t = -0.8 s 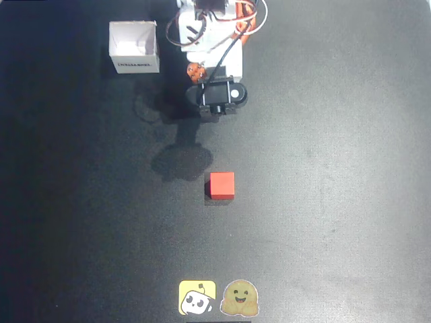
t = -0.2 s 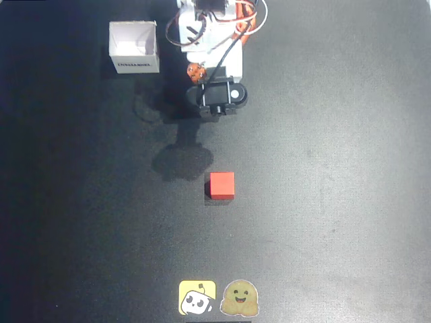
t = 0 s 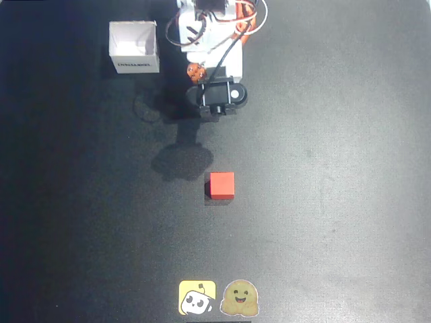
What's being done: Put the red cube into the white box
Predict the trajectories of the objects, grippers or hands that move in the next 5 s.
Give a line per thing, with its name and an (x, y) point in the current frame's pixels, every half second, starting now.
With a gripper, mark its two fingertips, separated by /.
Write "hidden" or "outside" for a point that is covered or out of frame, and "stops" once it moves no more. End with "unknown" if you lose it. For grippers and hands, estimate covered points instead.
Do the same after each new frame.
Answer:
red cube: (222, 186) (222, 186) (222, 186) (222, 186) (222, 186) (223, 185) (199, 144) (155, 79) (120, 29) (137, 45) hidden
gripper: (220, 103)/(220, 103) (223, 103)/(211, 104) (229, 112)/(214, 114) (233, 157)/(207, 160) (235, 180)/(209, 182) (237, 179)/(223, 180) (215, 144)/(201, 141) (150, 68)/(141, 58) (138, 34)/(132, 22) (139, 33)/(129, 17) (142, 55)/(142, 55)

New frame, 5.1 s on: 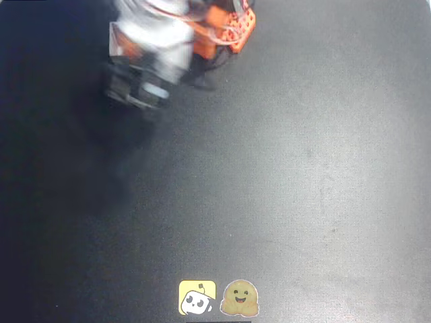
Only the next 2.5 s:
gripper: (154, 78)/(154, 78) (231, 120)/(231, 120) (219, 101)/(219, 101) stops

